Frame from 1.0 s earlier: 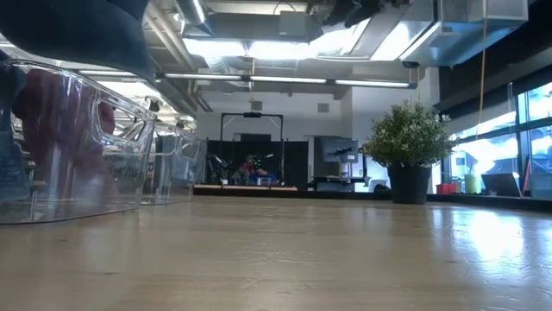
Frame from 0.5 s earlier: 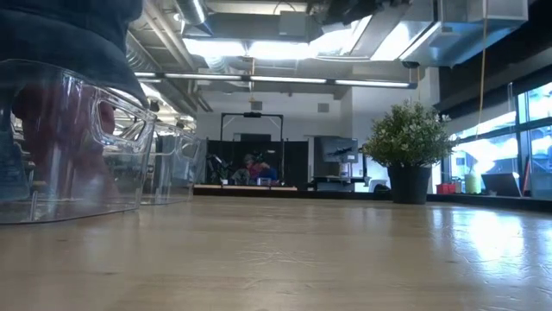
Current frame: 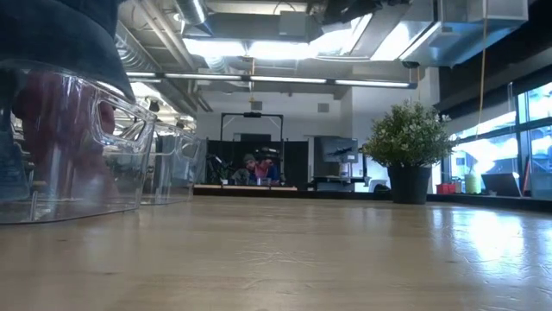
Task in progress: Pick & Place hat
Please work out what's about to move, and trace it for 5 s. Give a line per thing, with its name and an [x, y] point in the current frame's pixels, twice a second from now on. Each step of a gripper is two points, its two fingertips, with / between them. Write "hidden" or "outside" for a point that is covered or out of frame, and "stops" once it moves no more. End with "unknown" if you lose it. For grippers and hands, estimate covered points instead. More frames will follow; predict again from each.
dark blue fabric hat: [56, 41] [45, 54] [45, 91] [34, 111] [26, 117] [22, 118] stops
robot's left gripper: outside outside outside [28, 25]/[33, 23] outside outside outside outside outside outside outside
robot's right gripper: [323, 19]/[339, 23] [324, 19]/[340, 23] [324, 20]/[339, 23] [323, 22]/[338, 26] [316, 32]/[331, 34] [316, 32]/[331, 34] [316, 32]/[331, 34] [300, 21]/[312, 32] outside/[327, 3] outside outside

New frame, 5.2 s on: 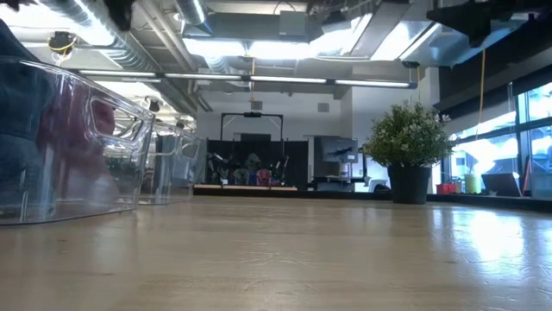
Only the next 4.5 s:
robot's left gripper: outside [154, 28]/[147, 11] [155, 59]/[149, 43] [156, 80]/[152, 67] [155, 97]/[151, 86] stops
robot's right gripper: outside/[425, 13] outside/[448, 13] outside/[447, 16] [455, 19]/[441, 44] [448, 50]/[434, 71] [448, 62]/[434, 76] stops

